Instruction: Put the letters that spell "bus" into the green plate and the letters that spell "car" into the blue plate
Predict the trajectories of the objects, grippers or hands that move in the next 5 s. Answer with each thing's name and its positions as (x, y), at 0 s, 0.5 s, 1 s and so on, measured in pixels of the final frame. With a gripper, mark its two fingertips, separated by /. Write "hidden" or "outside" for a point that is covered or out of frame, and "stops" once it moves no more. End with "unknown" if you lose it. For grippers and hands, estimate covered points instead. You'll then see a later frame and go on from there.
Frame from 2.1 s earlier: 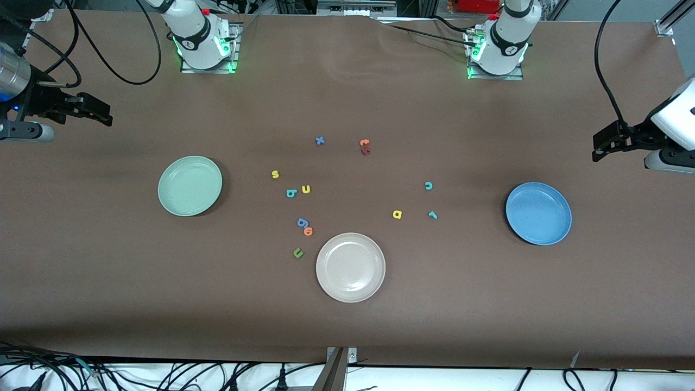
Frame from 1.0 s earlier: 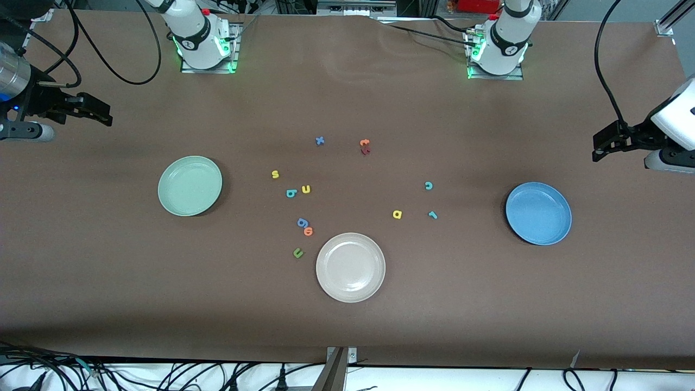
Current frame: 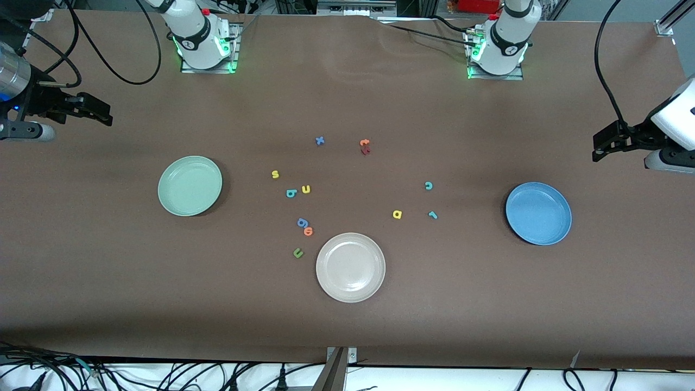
robot's left gripper: (596, 156)/(643, 163) (596, 156)/(643, 163) (595, 156)/(642, 163) (559, 156)/(601, 165) (507, 163)/(543, 175) (501, 159)/(534, 171) (457, 166)/(490, 169) (437, 170)/(467, 170) (415, 173)/(443, 171) (415, 178)/(440, 173) (419, 185)/(443, 181)
robot's right gripper: (67, 120)/(109, 122) (67, 120)/(109, 122) (94, 118)/(136, 122) (146, 130)/(185, 134) (208, 151)/(241, 161) (248, 152)/(271, 163) (262, 158)/(280, 165) (266, 165)/(279, 170) (269, 172)/(282, 176) (271, 174)/(278, 177) (230, 172)/(237, 175)

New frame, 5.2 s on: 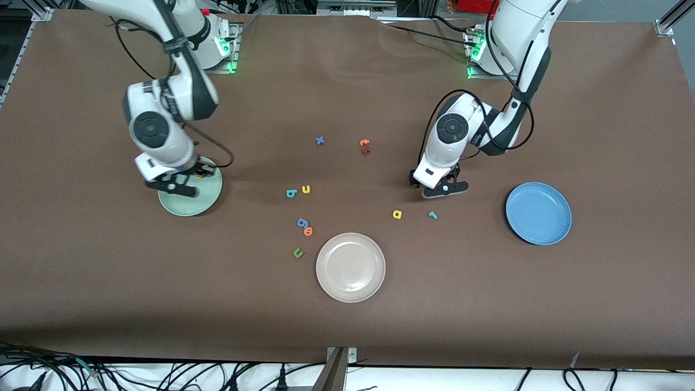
robot's left gripper: (417, 184)/(441, 180) (418, 184)/(440, 180) (419, 185)/(438, 182) (421, 186)/(432, 184) (423, 186)/(430, 185) (442, 196)/(450, 196) (490, 209)/(498, 211) (522, 211)/(530, 215) (533, 207)/(540, 211) (532, 204)/(543, 210) (508, 206)/(527, 217)
robot's right gripper: (193, 173)/(202, 175) (178, 169)/(202, 174) (242, 164)/(261, 177) (269, 172)/(282, 189) (278, 183)/(290, 201) (285, 187)/(295, 202) (289, 188)/(296, 198) (283, 188)/(287, 195) (222, 190)/(229, 195) (193, 188)/(202, 194) (215, 178)/(240, 195)

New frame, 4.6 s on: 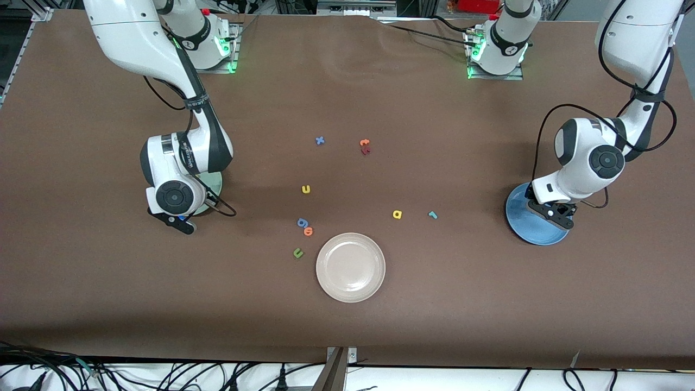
yellow letter u: (306, 189) (306, 189) (306, 189) (306, 189) hidden hidden hidden hidden hidden hidden (192, 195)
robot's left gripper: (531, 203)/(544, 211) (499, 207)/(518, 217) (452, 208)/(473, 210) (427, 210)/(444, 204) (434, 217)/(448, 207) (428, 215)/(441, 205) (425, 217)/(438, 207) (424, 216)/(435, 209) (428, 217)/(437, 212) stops
robot's right gripper: (190, 187)/(203, 194) (226, 175)/(250, 193) (287, 176)/(302, 191) (298, 180)/(309, 194) (299, 182)/(309, 195) (304, 187)/(309, 193) (281, 185)/(287, 191) (209, 188)/(217, 193) (183, 186)/(197, 192) (175, 183)/(204, 195) (163, 171)/(196, 180)

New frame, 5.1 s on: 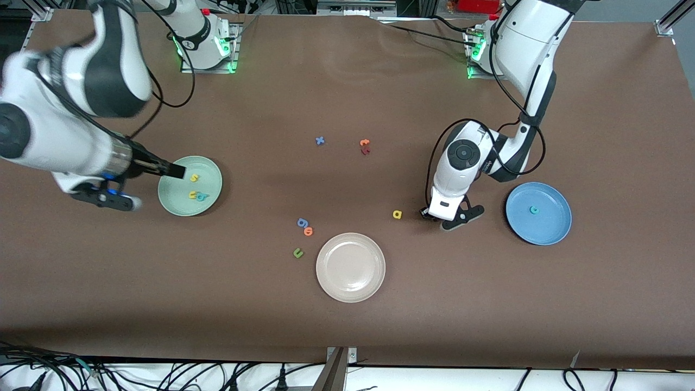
robot's left gripper: (433, 217)/(436, 216) (456, 223)/(460, 223) (501, 223)/(505, 223) (533, 214)/(537, 215) (527, 201)/(530, 202) (519, 201)/(527, 204) (479, 206)/(493, 211) (429, 199)/(449, 205) (396, 202)/(416, 208) (389, 210)/(409, 215) (387, 210)/(406, 215)
robot's right gripper: (145, 163)/(180, 171) (110, 136)/(151, 142) (122, 131)/(163, 134) (87, 130)/(128, 131) (61, 134)/(101, 135) (65, 134)/(107, 134) (64, 136)/(106, 136) (58, 139)/(102, 139) stops

